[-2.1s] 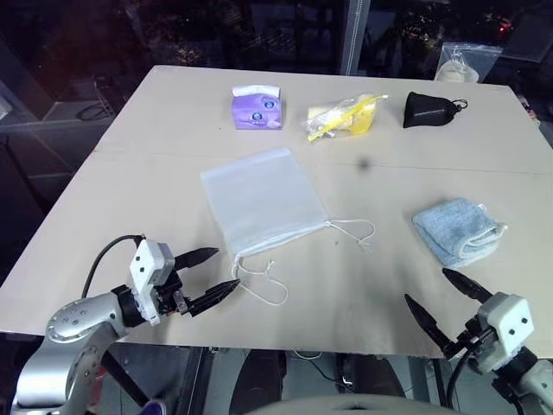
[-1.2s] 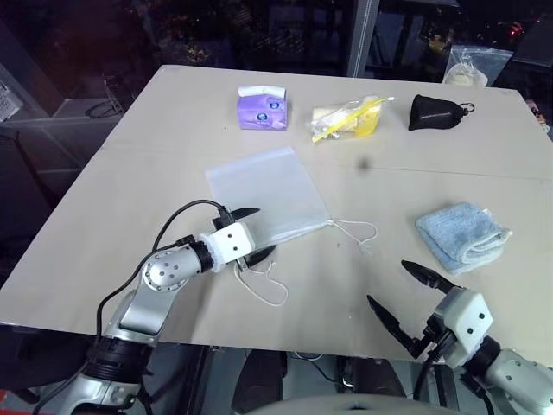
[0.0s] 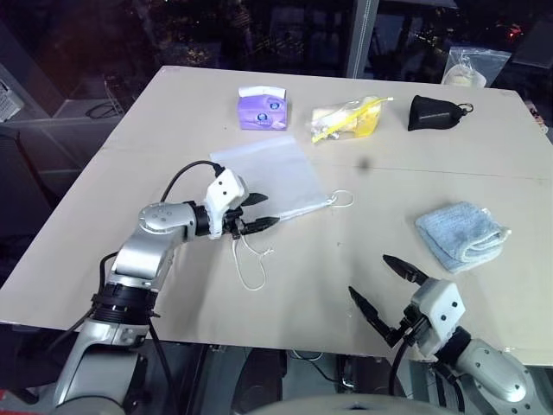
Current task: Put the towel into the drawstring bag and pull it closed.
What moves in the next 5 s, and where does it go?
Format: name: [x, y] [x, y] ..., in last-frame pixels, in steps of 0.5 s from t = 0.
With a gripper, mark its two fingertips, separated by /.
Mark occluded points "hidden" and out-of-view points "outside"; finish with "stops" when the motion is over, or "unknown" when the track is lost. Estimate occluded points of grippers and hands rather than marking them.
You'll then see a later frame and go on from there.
white translucent drawstring bag: [270, 182] [272, 180] [277, 172] [287, 165] [299, 169] [309, 176] [309, 172] [302, 165] [292, 176] [282, 173] [271, 160]
folded light blue towel: [463, 237] [463, 237] [463, 237] [461, 240] [455, 246] [346, 211] [319, 201] [312, 180] [309, 191] [305, 193] [291, 186]
left gripper: [269, 197]/[281, 219] [266, 193]/[276, 216] [280, 183]/[285, 197] [293, 176]/[295, 180] [307, 176]/[308, 179] [316, 184]/[319, 187] [329, 202]/[331, 206] [327, 201]/[329, 205] [326, 196]/[327, 199] [314, 201]/[315, 204] [314, 217]/[316, 220]
right gripper: [348, 286]/[383, 255] [351, 281]/[386, 252] [389, 251]/[429, 229] [441, 222]/[474, 212] [446, 233]/[451, 235] [347, 195]/[350, 199] [316, 197]/[321, 195] [320, 179]/[325, 176] [309, 200]/[323, 192] [305, 201]/[327, 191] [302, 191]/[318, 179]

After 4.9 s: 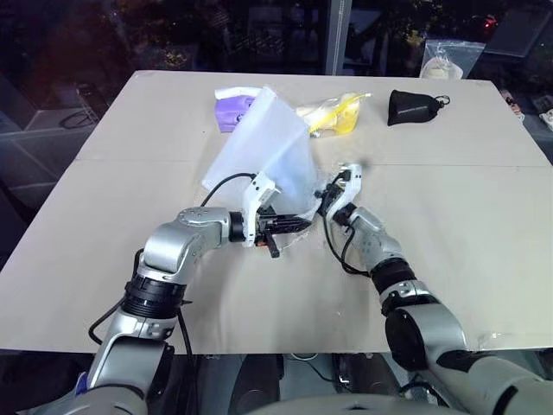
white translucent drawstring bag: [264, 161] [296, 158] [272, 149] [281, 152] [276, 151] [268, 162] [268, 165] [288, 176] [299, 184] [300, 184] [296, 189]
folded light blue towel: [289, 187] [299, 182] [263, 173] [283, 177] [280, 167] [279, 180] [281, 185] [307, 205] [327, 214] [330, 214] [333, 217]
left gripper: [310, 221]/[312, 224] [328, 200]/[331, 203] [299, 134]/[302, 137] [295, 139]/[297, 142] [279, 120]/[282, 122] [275, 150]/[277, 153] [268, 156]/[270, 160] [257, 170]/[264, 180] [245, 203]/[254, 221] [283, 221]/[291, 245] [282, 239]/[287, 263]
right gripper: [299, 187]/[314, 178] [314, 207]/[334, 183] [327, 210]/[356, 195] [321, 213]/[350, 198] [306, 211]/[334, 194] [309, 203]/[332, 192] [311, 186]/[320, 178] [347, 182]/[353, 176] [368, 181]/[372, 177] stops

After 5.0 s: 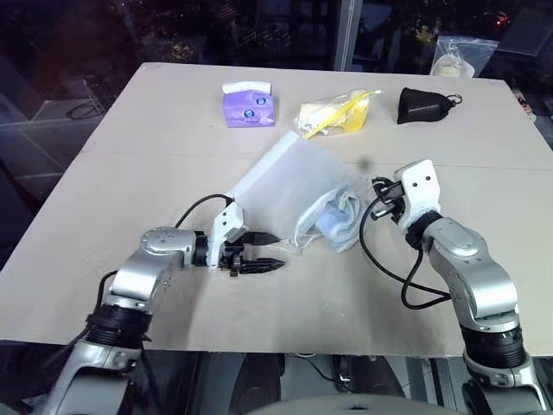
white translucent drawstring bag: [296, 189] [298, 189] [303, 189] [306, 189] [310, 188] [313, 174] [320, 136] [349, 93] [337, 115] [326, 137] [318, 163]
folded light blue towel: [333, 217] [334, 217] [337, 216] [339, 216] [343, 213] [341, 189] [339, 135] [348, 57] [342, 85] [337, 113] [332, 155]
left gripper: [282, 239]/[287, 263] [300, 251]/[304, 276] [307, 242]/[312, 267] [302, 238]/[308, 261] [310, 236]/[315, 248] [275, 189]/[277, 193] [234, 100]/[237, 104] [216, 51]/[218, 55] [226, 90]/[228, 94] [237, 128]/[238, 132] [239, 146]/[242, 150]
right gripper: [372, 182]/[376, 178] [371, 184]/[376, 180] [373, 186]/[378, 183] [373, 188]/[378, 184] [377, 181]/[381, 178] [399, 150]/[403, 146] [438, 95]/[443, 91] [502, 30]/[507, 26] [478, 84]/[482, 81] [454, 139]/[458, 135] [438, 170]/[442, 166]

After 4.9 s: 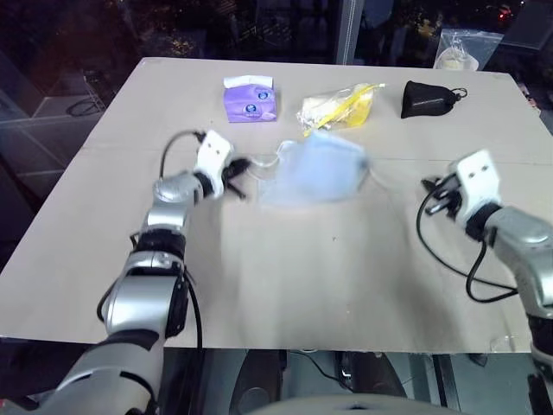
white translucent drawstring bag: [313, 173] [337, 122] [354, 129] [347, 157] [349, 139] [344, 113] [355, 136] [360, 165] [359, 189] [350, 211] [336, 228]
folded light blue towel: [328, 166] [347, 110] [360, 116] [351, 147] [351, 127] [353, 104] [357, 128] [359, 156] [360, 178] [343, 205] [318, 229]
left gripper: [248, 160]/[251, 163] [205, 90]/[208, 95] [199, 50]/[202, 55] [213, 39]/[217, 45] [206, 35]/[211, 43] [195, 38]/[199, 45] [210, 53]/[214, 59] [245, 71]/[248, 76] [259, 117]/[262, 122] [248, 164]/[251, 175] [253, 188]/[256, 209]
right gripper: [422, 182]/[426, 179] [503, 119]/[505, 115] [550, 75]/[551, 72] [516, 69]/[520, 64] [502, 67]/[508, 62] outside [516, 57]/[521, 53] [478, 79]/[484, 74] [411, 199]/[414, 195] [369, 261]/[376, 248] [344, 259]/[359, 231]

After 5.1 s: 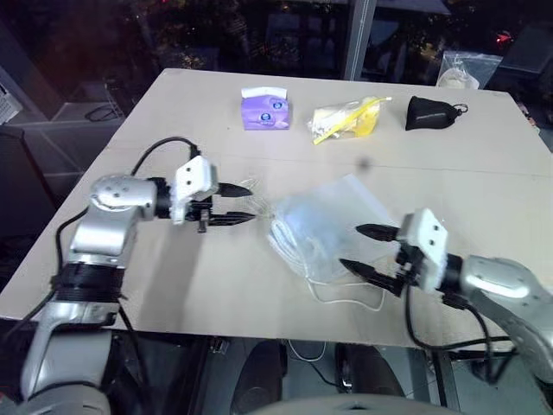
white translucent drawstring bag: [334, 231] [332, 236] [334, 234] [334, 233] [337, 198] [343, 186] [333, 181] [302, 177] [300, 176] [302, 172] [296, 172]
folded light blue towel: [313, 233] [305, 243] [307, 241] [307, 241] [318, 210] [332, 198] [331, 187] [305, 188] [311, 191] [308, 185] [304, 187]
left gripper: [254, 193]/[257, 216] [266, 211]/[270, 233] [290, 217]/[284, 242] [303, 224]/[289, 246] [313, 194]/[312, 203] [334, 187]/[336, 192] [339, 195]/[341, 199] [326, 202]/[327, 207] [321, 188]/[321, 191] [322, 176]/[324, 179] [256, 162]/[271, 181]
right gripper: [339, 259]/[355, 227] [302, 259]/[314, 229] [313, 256]/[326, 227] [314, 255]/[328, 227] [333, 239]/[353, 209] [333, 222]/[350, 204] [324, 205]/[337, 195] [308, 203]/[322, 191] [321, 227]/[335, 215] [357, 205]/[363, 202] [358, 195]/[363, 192]

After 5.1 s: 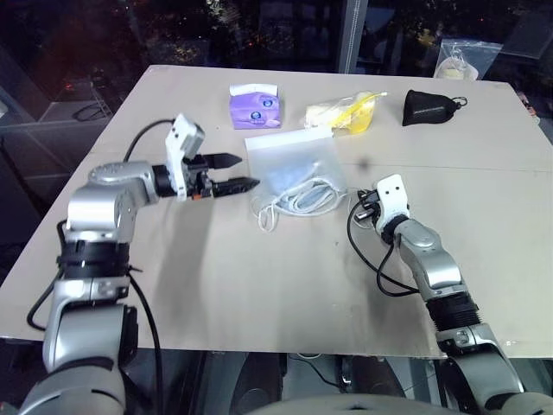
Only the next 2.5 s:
white translucent drawstring bag: [295, 172] [296, 145] [299, 111] [309, 136] [325, 153] [318, 186]
folded light blue towel: [303, 188] [299, 156] [293, 117] [297, 145] [318, 151] [312, 179]
left gripper: [243, 159]/[261, 182] [223, 117]/[235, 133] [198, 49]/[204, 56] [182, 76]/[186, 81] [216, 144]/[223, 155] [253, 217]/[264, 236]
right gripper: [358, 193]/[363, 190] [407, 136]/[412, 133] [468, 64]/[473, 61] [529, 66]/[533, 62] outside [408, 290]/[431, 263]

